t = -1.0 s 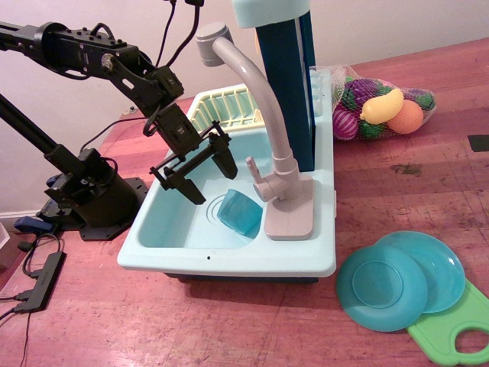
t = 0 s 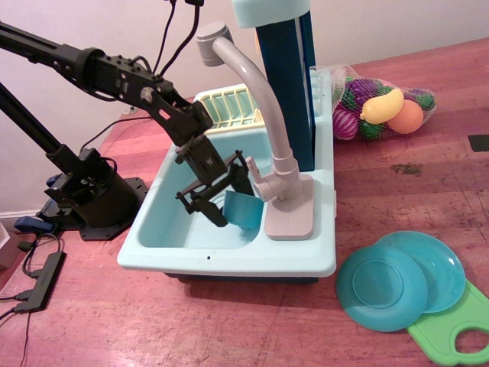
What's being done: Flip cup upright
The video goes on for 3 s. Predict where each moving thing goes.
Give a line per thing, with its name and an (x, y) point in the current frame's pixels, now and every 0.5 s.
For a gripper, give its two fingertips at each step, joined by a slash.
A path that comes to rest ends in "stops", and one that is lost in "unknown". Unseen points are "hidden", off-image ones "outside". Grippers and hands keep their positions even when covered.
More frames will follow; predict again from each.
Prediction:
blue plastic cup: (243, 209) (240, 210) (230, 213) stops
black robot gripper: (223, 225)/(251, 200) (220, 218)/(238, 199) (207, 210)/(228, 198) (196, 179)/(226, 159) (190, 160)/(225, 135) stops

